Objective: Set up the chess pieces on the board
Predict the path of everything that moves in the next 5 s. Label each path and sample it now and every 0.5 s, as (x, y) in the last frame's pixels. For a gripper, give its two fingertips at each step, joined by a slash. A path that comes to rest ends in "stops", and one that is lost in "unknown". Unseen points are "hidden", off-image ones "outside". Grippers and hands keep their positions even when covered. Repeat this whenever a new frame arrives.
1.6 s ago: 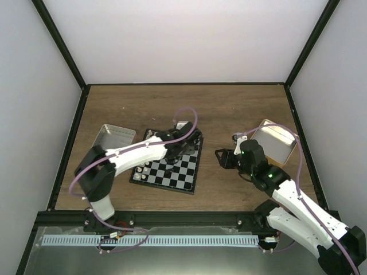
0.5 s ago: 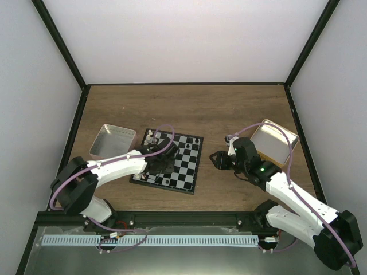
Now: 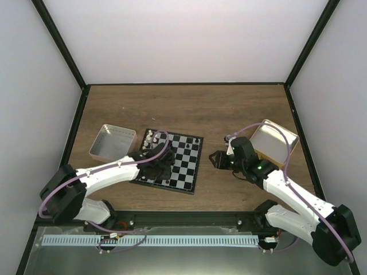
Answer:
black pawn: (167, 182) hidden hidden hidden hidden (186, 159) (186, 159) (186, 159) hidden hidden hidden
left gripper: (167, 172)/(166, 178) (171, 173)/(171, 177) (180, 168)/(180, 172) (188, 159)/(187, 163) (187, 156)/(186, 160) (188, 154)/(187, 158) (174, 146)/(174, 153) (163, 146)/(163, 155) stops
right gripper: (209, 156)/(214, 165) (209, 156)/(214, 165) (214, 154)/(217, 164) (221, 153)/(222, 162) (221, 151)/(222, 162) (219, 152)/(221, 162) (206, 154)/(208, 163) (192, 158)/(192, 166) (185, 159)/(185, 166) stops

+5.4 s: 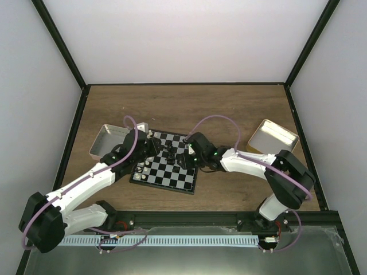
left gripper: (161, 143)/(160, 151) (162, 147)/(161, 156) (162, 154)/(161, 161) (165, 159)/(164, 165) (170, 162)/(169, 166) (171, 163)/(170, 167) (173, 159)/(172, 164) (179, 163)/(178, 167) (186, 166)/(185, 170) (190, 166)/(189, 170) (191, 172)/(190, 175)
right gripper: (178, 160)/(181, 167) (175, 167)/(180, 174) (175, 167)/(178, 172) (175, 166)/(178, 171) (174, 166)/(177, 171) (173, 165)/(176, 170) (178, 160)/(180, 166) (197, 151)/(197, 159) (209, 149)/(209, 157) (213, 150)/(213, 159) (214, 151)/(214, 159)

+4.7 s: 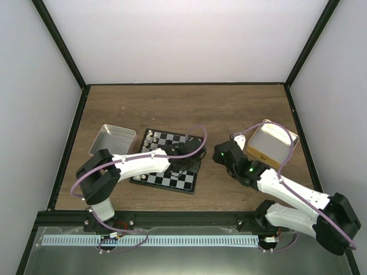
left gripper: (192, 167)/(191, 170) (191, 175)/(190, 179) (191, 177)/(190, 180) (191, 177)/(190, 181) (191, 177)/(190, 181) (183, 168)/(182, 173) (171, 157)/(170, 162) (170, 154)/(170, 159) stops
right gripper: (214, 151)/(214, 159) (214, 151)/(213, 159) (214, 151)/(213, 159) (214, 151)/(213, 159) (214, 151)/(213, 159) (212, 151)/(212, 160) (210, 151)/(209, 160) (207, 151)/(206, 160) stops

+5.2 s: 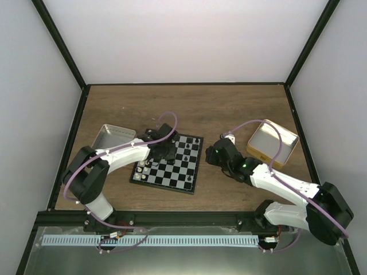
left gripper: (171, 154)/(170, 158) (178, 158)/(177, 161) (185, 161)/(184, 164) (187, 162)/(186, 166) (186, 161)/(185, 166) (179, 155)/(179, 160) (173, 149)/(172, 154) (173, 149)/(172, 153) (173, 150)/(173, 153) (174, 149)/(174, 153) (178, 156)/(178, 159)

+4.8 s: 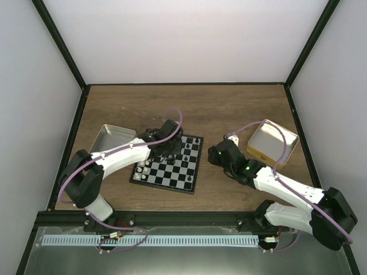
left gripper: (176, 149)/(175, 152) (183, 169)/(182, 172) (183, 170)/(183, 173) (184, 170)/(183, 174) (181, 164)/(180, 168) (174, 148)/(173, 152) (175, 145)/(174, 149) (176, 145)/(175, 149) (176, 145)/(176, 148) (178, 148)/(178, 151) (180, 165)/(179, 169)
right gripper: (209, 150)/(209, 160) (208, 151)/(208, 160) (208, 151)/(208, 160) (208, 151)/(208, 160) (207, 151)/(208, 161) (205, 151)/(207, 161) stops

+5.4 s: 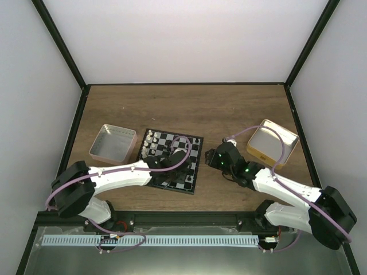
left gripper: (182, 176)/(181, 180) (182, 176)/(181, 180) (183, 176)/(182, 180) (183, 175)/(182, 179) (173, 158)/(172, 163) (155, 148)/(154, 154) (146, 150)/(145, 155) (144, 150)/(143, 156) (145, 150)/(143, 156) (152, 145)/(150, 152) (157, 141)/(156, 150)
right gripper: (205, 154)/(206, 163) (205, 154)/(206, 163) (205, 154)/(206, 163) (205, 154)/(206, 163) (203, 150)/(202, 162) (172, 148)/(175, 156) (165, 149)/(169, 154) (163, 150)/(167, 154) (162, 150)/(166, 155) (164, 148)/(168, 154) (166, 147)/(170, 154)

